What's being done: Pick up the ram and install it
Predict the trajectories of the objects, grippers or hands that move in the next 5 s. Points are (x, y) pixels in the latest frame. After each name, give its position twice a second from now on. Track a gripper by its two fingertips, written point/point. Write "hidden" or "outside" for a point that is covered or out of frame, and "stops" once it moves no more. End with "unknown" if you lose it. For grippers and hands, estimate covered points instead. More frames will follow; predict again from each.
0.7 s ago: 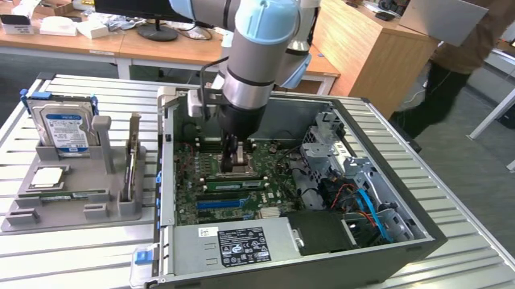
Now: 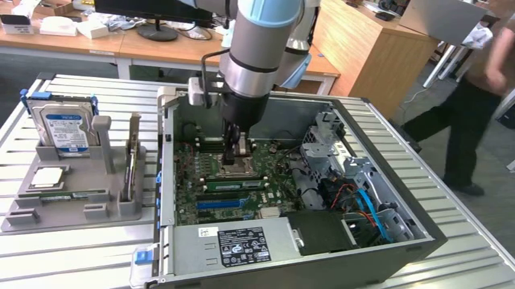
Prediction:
gripper: (227, 164)/(227, 164) (228, 159)/(228, 159) (229, 154)/(229, 154) (230, 149)/(230, 149) (231, 144)/(231, 144) (232, 141)/(232, 141) (232, 141)/(232, 141) (232, 141)/(232, 141) (235, 141)/(235, 141) (240, 141)/(240, 141) (244, 141)/(244, 141)

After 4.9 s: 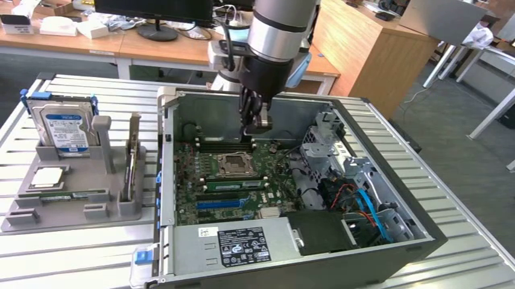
gripper: (243, 141)/(243, 141) (248, 141)/(248, 141) (252, 141)/(252, 141) stops

